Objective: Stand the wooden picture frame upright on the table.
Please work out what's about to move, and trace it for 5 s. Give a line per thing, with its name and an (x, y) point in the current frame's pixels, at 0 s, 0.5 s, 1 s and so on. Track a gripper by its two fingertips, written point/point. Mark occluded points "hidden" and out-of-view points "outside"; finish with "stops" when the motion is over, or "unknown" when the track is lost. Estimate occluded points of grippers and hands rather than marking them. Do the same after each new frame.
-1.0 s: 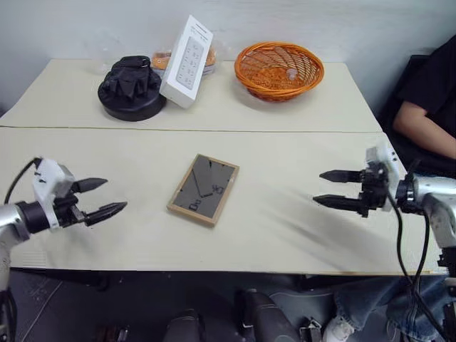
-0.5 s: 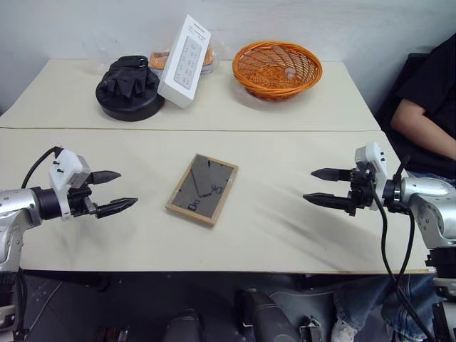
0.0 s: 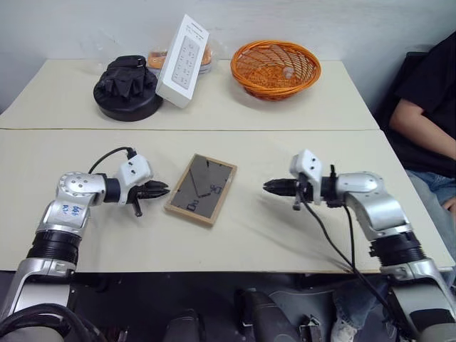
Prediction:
wooden picture frame: (202, 190) (224, 196) (223, 196) (223, 194) (220, 185) (217, 176) (226, 170) (223, 167) (219, 168) (214, 170) (214, 159)
left gripper: (168, 186)/(170, 191) (197, 206)/(198, 208) (204, 210)/(201, 212) (214, 210)/(209, 213) (218, 206)/(213, 209) (222, 202)/(217, 205) (225, 196)/(220, 200) (225, 196)/(220, 199) (211, 194)/(203, 197) (192, 192)/(182, 194) (152, 187)/(171, 216)
right gripper: (264, 184)/(263, 187) (245, 181)/(245, 183) (247, 191)/(247, 193) (248, 192)/(248, 196) (251, 169)/(247, 183) (254, 145)/(246, 170) (224, 155)/(213, 189) (286, 140)/(278, 179) (258, 145)/(255, 164) (232, 152)/(229, 148) (227, 170)/(231, 156)

